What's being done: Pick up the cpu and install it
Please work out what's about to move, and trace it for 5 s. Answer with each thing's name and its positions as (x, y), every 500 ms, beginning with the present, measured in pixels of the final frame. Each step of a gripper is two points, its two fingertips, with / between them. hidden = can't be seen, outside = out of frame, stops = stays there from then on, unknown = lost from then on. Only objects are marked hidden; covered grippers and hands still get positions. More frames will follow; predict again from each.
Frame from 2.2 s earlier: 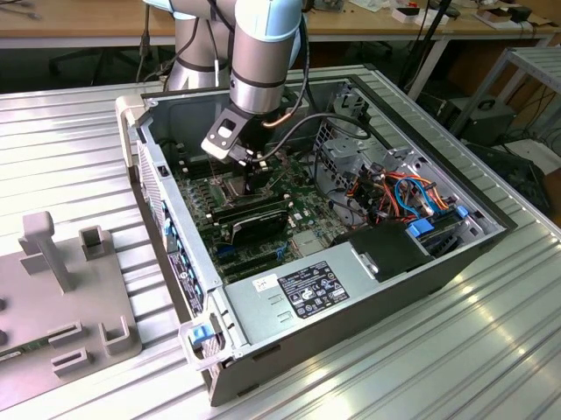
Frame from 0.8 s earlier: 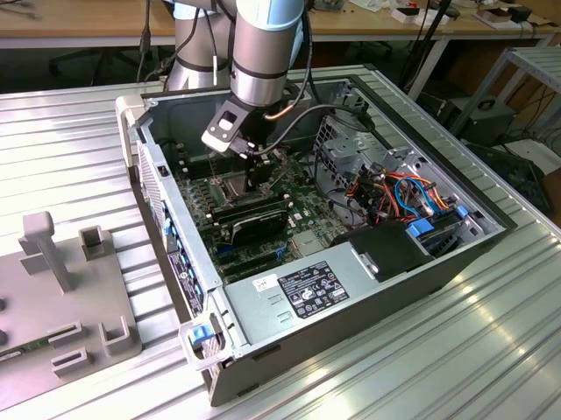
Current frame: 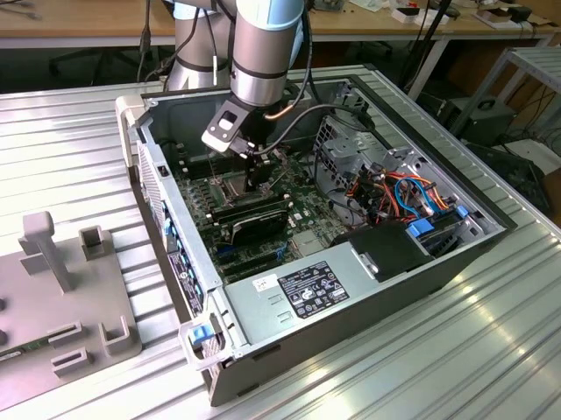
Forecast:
gripper: (251, 189)/(240, 169) (251, 187)/(240, 168) (251, 184)/(240, 165) (252, 182)/(241, 162) (252, 181)/(241, 161) (252, 180)/(241, 160) (252, 179)/(241, 160) (252, 179)/(241, 160) (252, 178)/(242, 161) (248, 173)/(245, 168) (247, 171)/(246, 170)

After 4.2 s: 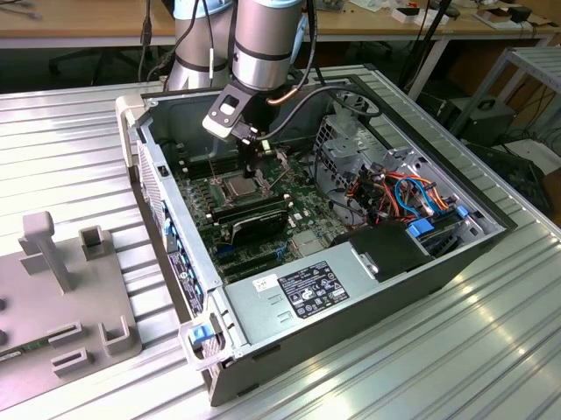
gripper: (250, 177)/(243, 164) (247, 172)/(246, 169) (247, 171)/(246, 170) (247, 170)/(246, 170) (247, 170)/(246, 170) (247, 169)/(247, 169) (248, 164)/(248, 164) (249, 158)/(249, 158) stops

